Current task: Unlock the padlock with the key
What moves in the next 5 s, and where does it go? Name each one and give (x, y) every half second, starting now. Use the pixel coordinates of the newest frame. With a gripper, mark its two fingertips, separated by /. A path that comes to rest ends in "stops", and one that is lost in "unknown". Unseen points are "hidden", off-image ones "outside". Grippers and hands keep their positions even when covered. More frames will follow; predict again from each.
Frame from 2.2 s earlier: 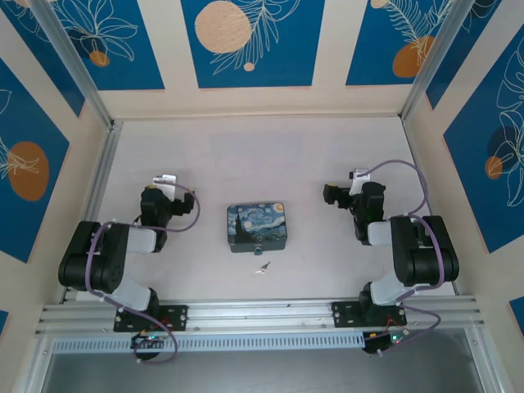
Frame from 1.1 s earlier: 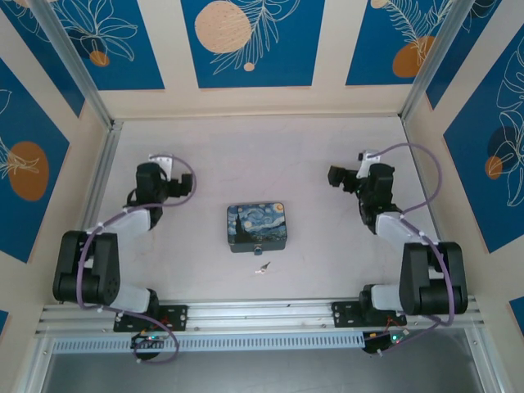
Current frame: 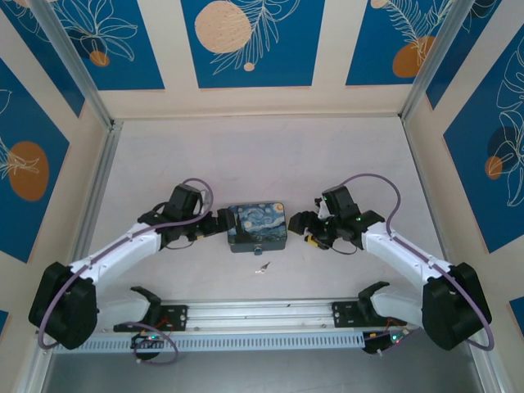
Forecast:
Starry Night tin box: (257, 227) (257, 227) (257, 203) (260, 196) stops
small blue padlock: (258, 251) (258, 251) (260, 225) (260, 219) (260, 219) (261, 219) (261, 219) hidden hidden hidden hidden
small silver keys on a ring: (263, 269) (263, 269) (263, 269) (263, 269) (263, 269) (263, 269) (263, 269) (263, 269) (263, 269) (267, 259) (274, 236)
robot's left gripper: (209, 230)/(233, 223) (222, 227)/(245, 219) (231, 204)/(254, 196) (235, 194)/(258, 186) (234, 194)/(257, 186) (209, 192)/(232, 182) (202, 197)/(226, 186) (196, 200)/(219, 189) (192, 206)/(216, 195) (195, 208)/(218, 197) (204, 210)/(225, 197)
robot's right gripper: (290, 229)/(305, 238) (274, 222)/(286, 230) (275, 195)/(284, 202) (276, 189)/(287, 198) (278, 184)/(296, 199) (279, 217)/(298, 224) (261, 255)/(279, 260) (255, 264)/(270, 268) (264, 268)/(275, 272) (269, 265)/(269, 265) (277, 242)/(277, 243)

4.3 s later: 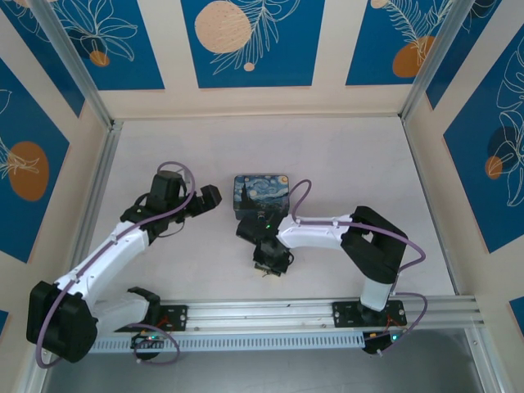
small silver keys on a ring: (264, 270) (271, 247) (278, 224) (274, 198) (267, 187) (266, 186) (267, 187) (270, 186) (277, 184) (282, 181) (284, 178)
robot's left gripper: (193, 206)/(216, 196) (197, 210)/(220, 198) (221, 209)/(238, 193) (242, 204)/(254, 193) (253, 193)/(261, 189) (261, 191)/(266, 188) (264, 191)/(267, 190) (267, 189)/(267, 189) (274, 180)/(274, 180) (277, 186)/(277, 186) (281, 177)/(281, 177)
robot's right gripper: (266, 268)/(274, 271) (272, 257)/(272, 258) (281, 221)/(281, 221) (276, 189)/(276, 189) (270, 186)/(270, 186) (269, 185)/(269, 185) (269, 187)/(269, 187) (271, 184)/(273, 188) (293, 168)/(302, 179) (293, 162)/(297, 166) (286, 167)/(287, 170)

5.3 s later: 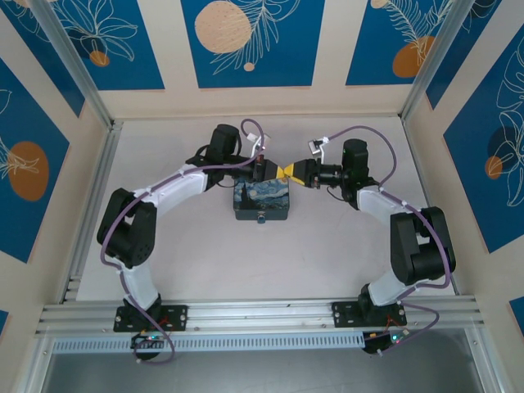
small silver keys on a ring: (285, 175) (284, 178) (282, 182) (274, 181) (274, 177) (274, 174) (272, 174) (272, 174) (272, 174) (276, 175) (280, 166)
robot's left gripper: (283, 175)/(283, 175) (283, 173)/(283, 173) (268, 168)/(276, 160) (261, 177)/(266, 164) (269, 181)/(272, 171) (272, 180)/(275, 172) (274, 179)/(276, 172) (274, 176)/(274, 174) (274, 176)/(275, 173) (275, 173)/(275, 173) (281, 155)/(281, 155)
robot's right gripper: (285, 170)/(286, 173) (286, 174)/(286, 174) (286, 179)/(286, 179) (276, 183)/(276, 183) (279, 174)/(279, 174) (278, 172)/(278, 172) (277, 174)/(277, 173) (277, 174)/(277, 174) (275, 174)/(275, 174) (272, 177)/(280, 173) (299, 165)/(309, 169)

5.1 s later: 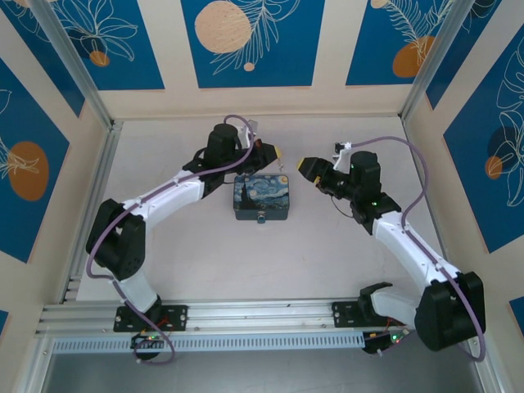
small silver keys on a ring: (281, 164) (270, 159) (259, 154) (256, 151) (256, 149) (255, 150) (255, 152) (255, 154) (255, 156) (270, 165) (277, 178)
robot's left gripper: (280, 154)/(280, 154) (264, 147)/(264, 147) (252, 142)/(252, 142) (251, 139)/(251, 139) (251, 139)/(251, 139) (251, 140)/(251, 140) (251, 140)/(251, 140) (250, 144)/(250, 144) (248, 148)/(250, 146) (231, 158)/(247, 146) (230, 212)/(252, 210)
robot's right gripper: (298, 164)/(306, 171) (288, 148)/(289, 157) (269, 138)/(269, 147) (262, 143)/(261, 150) (259, 142)/(257, 148) (256, 145)/(255, 150) (255, 148)/(255, 148) (258, 151)/(258, 151) (259, 151)/(259, 151) (271, 161)/(271, 161) (282, 175)/(282, 175)

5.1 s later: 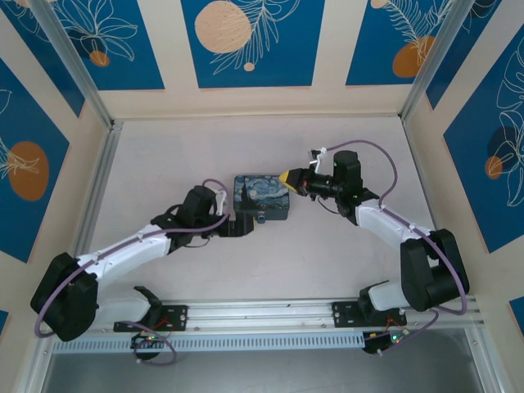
Starry Night tin box: (261, 197) (261, 197) (262, 197) (266, 192) (269, 189) stops
small silver keys on a ring: (278, 181) (277, 192) (276, 192) (276, 194) (279, 193) stops
robot's left gripper: (231, 225)/(253, 224) (247, 229)/(266, 234) (249, 226)/(266, 230) (259, 216)/(275, 220) (270, 212)/(284, 213) (273, 212)/(283, 209) (273, 213)/(281, 210) (276, 214)/(285, 211) (274, 211)/(282, 207) stops
robot's right gripper: (282, 178)/(282, 178) (281, 189)/(281, 189) (280, 188)/(280, 188) (280, 191)/(280, 191) (284, 189)/(284, 189) stops

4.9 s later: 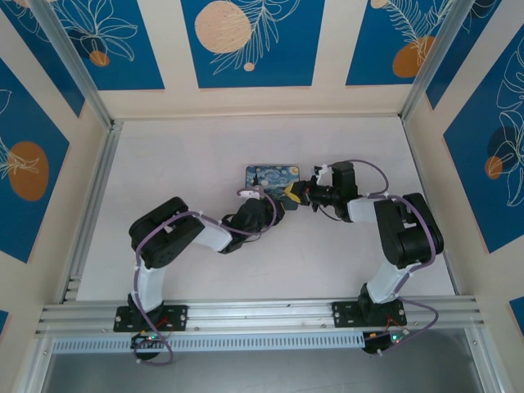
small silver keys on a ring: (282, 194) (282, 194) (285, 187) (294, 205) (292, 218) (286, 214) (282, 209) (279, 200) (278, 200) (279, 198) (280, 196)
robot's left gripper: (274, 210)/(281, 207) (275, 209)/(278, 208) (277, 208)/(279, 207) (279, 207)/(280, 206) (273, 199)/(273, 198) (270, 194)/(271, 193) stops
robot's right gripper: (287, 190)/(287, 190) (287, 190)/(287, 190) (288, 185)/(288, 186) (299, 198)/(299, 198) (296, 214)/(296, 214) (286, 209)/(286, 209) (285, 203)/(285, 203) (284, 197)/(284, 197) stops

